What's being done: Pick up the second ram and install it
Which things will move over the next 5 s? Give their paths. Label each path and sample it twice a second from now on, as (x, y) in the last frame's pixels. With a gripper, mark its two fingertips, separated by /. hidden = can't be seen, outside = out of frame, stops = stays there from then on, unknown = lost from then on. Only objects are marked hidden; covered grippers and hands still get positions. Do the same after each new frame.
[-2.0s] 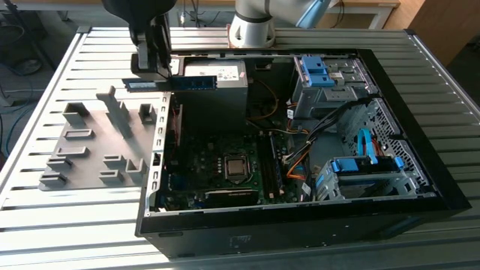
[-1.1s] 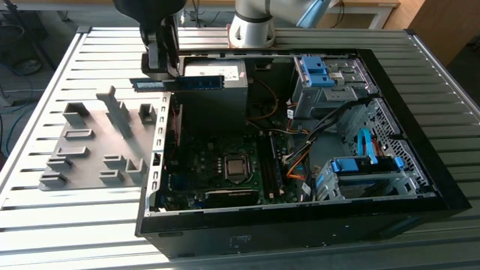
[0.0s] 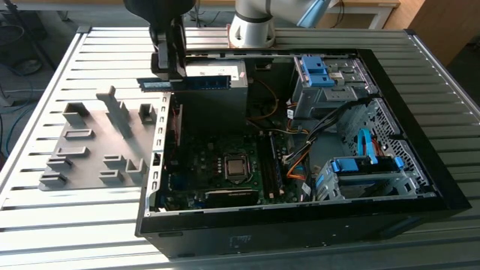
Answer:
blue RAM stick: (185, 83) (188, 83) (191, 83) (194, 83) (197, 83) (200, 83) (202, 83) (205, 83) (208, 83) (211, 83) (213, 83)
gripper: (181, 88)/(181, 90) (184, 88)/(184, 90) (187, 88)/(187, 90) (190, 87)/(190, 90) (192, 87)/(192, 89) (195, 87)/(195, 89) (198, 87)/(198, 89) (200, 87)/(200, 89) (203, 87)/(203, 89) (205, 87)/(205, 89) (208, 87)/(208, 89)

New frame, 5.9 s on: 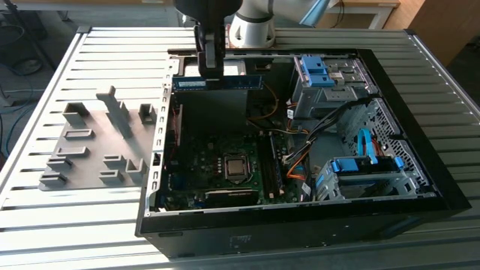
blue RAM stick: (218, 83) (221, 83) (224, 83) (227, 83) (230, 83) (233, 83) (235, 83) (238, 83) (241, 83) (243, 83) (246, 83)
gripper: (213, 87)/(213, 89) (215, 87)/(216, 89) (218, 87)/(218, 89) (221, 87)/(221, 89) (224, 87)/(224, 89) (227, 87)/(227, 89) (229, 87)/(230, 89) (232, 87)/(232, 89) (235, 86)/(235, 88) (237, 86)/(237, 88) (240, 86)/(240, 88)

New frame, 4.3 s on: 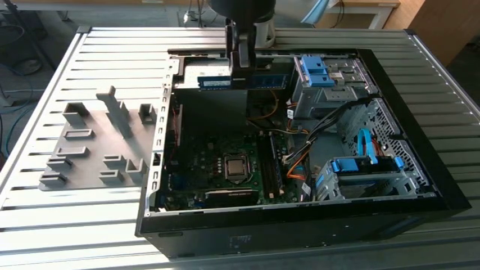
blue RAM stick: (242, 83) (245, 83) (248, 83) (251, 83) (256, 82) (259, 82) (261, 82) stops
gripper: (236, 86)/(236, 88) (239, 86)/(239, 88) (241, 86)/(242, 88) (244, 86)/(244, 88) (249, 86)/(249, 88) (252, 86)/(252, 88) (254, 86)/(254, 88) stops

